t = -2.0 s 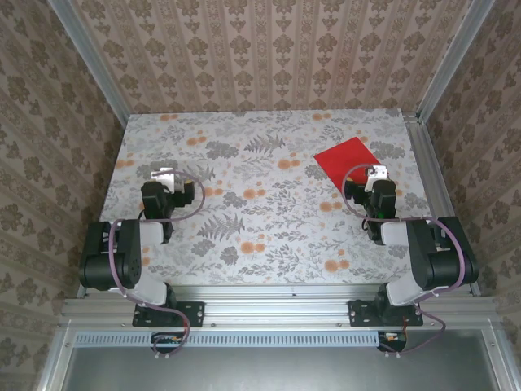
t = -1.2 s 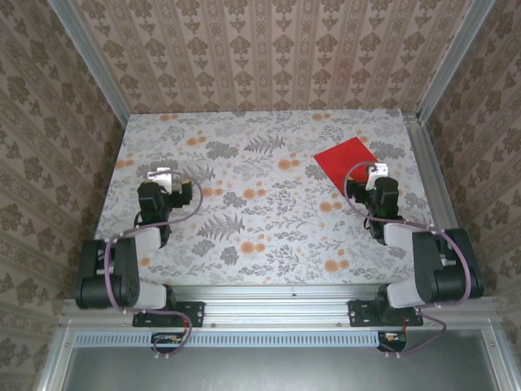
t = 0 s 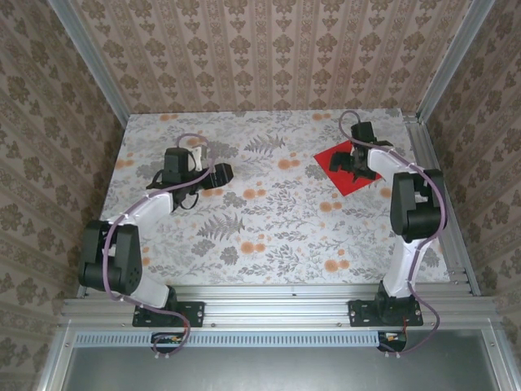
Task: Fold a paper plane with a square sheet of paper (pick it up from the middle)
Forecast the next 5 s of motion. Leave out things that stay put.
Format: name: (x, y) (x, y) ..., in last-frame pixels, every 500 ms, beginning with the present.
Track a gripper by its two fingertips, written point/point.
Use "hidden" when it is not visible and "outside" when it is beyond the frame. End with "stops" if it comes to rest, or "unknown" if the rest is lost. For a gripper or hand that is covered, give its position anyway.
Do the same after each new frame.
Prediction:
red square paper: (349, 165) (349, 165) (347, 165) (347, 165) (341, 168) (329, 172) (314, 178) (290, 195) (282, 212) stops
robot's left gripper: (209, 177)/(230, 172) (216, 182)/(236, 177) (216, 185)/(237, 180) (217, 186)/(237, 181) (218, 186)/(238, 182) (217, 189)/(237, 184) (216, 188)/(236, 184) (213, 189)/(234, 185) (210, 194)/(232, 190) stops
robot's right gripper: (335, 167)/(361, 173) (333, 170)/(357, 175) (326, 174)/(352, 176) (330, 171)/(355, 176) (339, 160)/(360, 172) (328, 170)/(349, 180) (304, 182)/(327, 189) (283, 203)/(307, 206) (280, 223)/(303, 216) (275, 210)/(298, 206) (269, 213)/(296, 212)

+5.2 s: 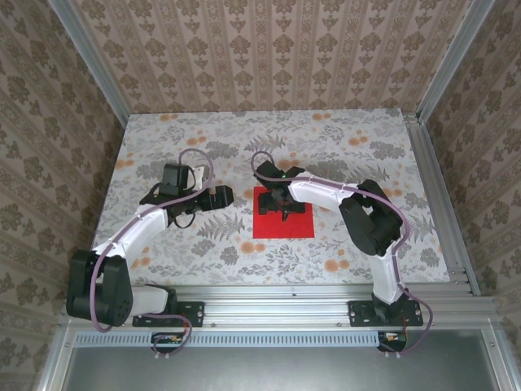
red square paper: (283, 212) (284, 211) (284, 211) (284, 211) (283, 211) (270, 203) (258, 199) (271, 213) (275, 219) stops
robot's left gripper: (209, 200)/(231, 196) (209, 201)/(231, 197) (209, 202)/(231, 198) (210, 202)/(232, 198) (211, 203)/(232, 199) (210, 204)/(232, 199) (210, 196)/(231, 192) (228, 200)/(247, 196) (250, 208)/(262, 206) (262, 217)/(266, 216) (265, 218)/(267, 217)
robot's right gripper: (267, 210)/(293, 209) (268, 211)/(294, 210) (271, 209)/(297, 209) (273, 209)/(295, 209) (278, 207)/(290, 207) (269, 200)/(272, 200) (260, 195)/(263, 196) (276, 212)/(279, 214) (278, 217)/(282, 219) stops

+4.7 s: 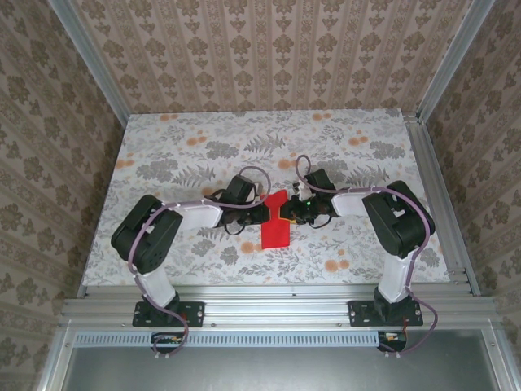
robot's right gripper: (278, 217)/(282, 219) (279, 217)/(286, 220) (285, 212)/(296, 214) stops

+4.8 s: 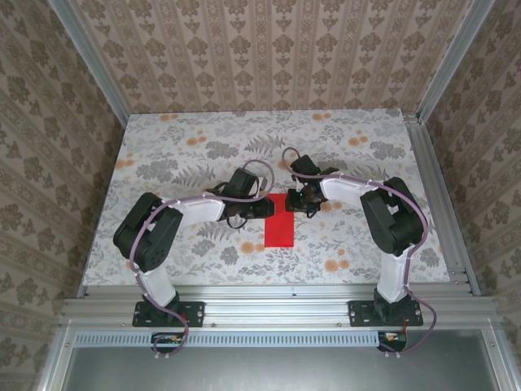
robot's right gripper: (289, 210)/(296, 210) (289, 210)/(297, 210) (289, 209)/(297, 210) (292, 209)/(299, 210) (286, 219)/(288, 220) (289, 223)/(291, 224) (292, 227)/(294, 228) (289, 233)/(292, 233) (295, 242)/(297, 243) (283, 240)/(286, 240) (287, 247)/(290, 248)

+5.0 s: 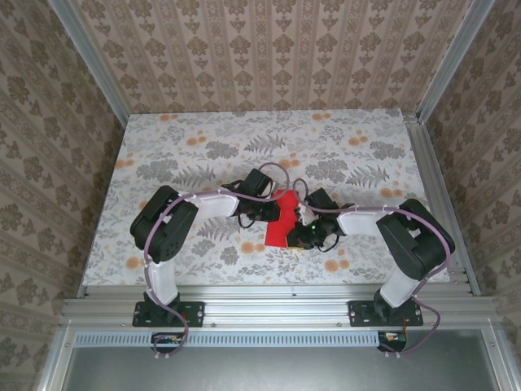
robot's right gripper: (287, 247)/(290, 248) (293, 239)/(296, 240) (286, 223)/(289, 224) (295, 219)/(296, 219) (291, 208)/(292, 209) (290, 208)/(291, 209) (294, 204)/(295, 204) (288, 200)/(288, 201) (296, 195)/(296, 196) (290, 191)/(291, 192) (292, 194)/(292, 194)

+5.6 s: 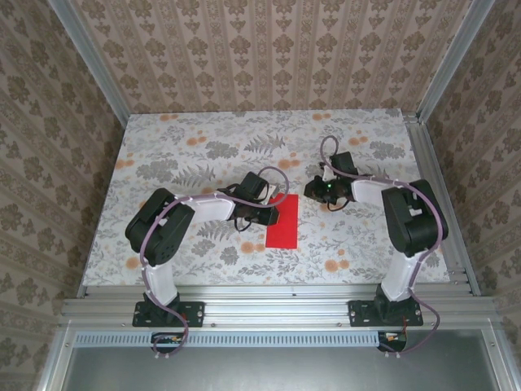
red square paper: (282, 221) (282, 221) (282, 222) (282, 222) (281, 221) (281, 220) (280, 221) (276, 221) (273, 211) (270, 200) (269, 197)
robot's left gripper: (271, 219)/(275, 220) (271, 219)/(275, 220) (271, 219)/(275, 220) (271, 219)/(275, 220) (271, 219)/(275, 220) (271, 219)/(275, 220) (271, 219)/(276, 220) (262, 220)/(273, 221) (249, 221)/(264, 220) (249, 218)/(263, 213) (253, 215)/(266, 210)
robot's right gripper: (304, 193)/(306, 195) (293, 213)/(299, 216) (290, 216)/(297, 219) (293, 216)/(301, 219) (289, 216)/(297, 219) (285, 214)/(292, 218) (287, 217)/(290, 218) (288, 215)/(288, 215) (282, 203)/(282, 203) (280, 192)/(280, 193) (280, 189)/(280, 190)

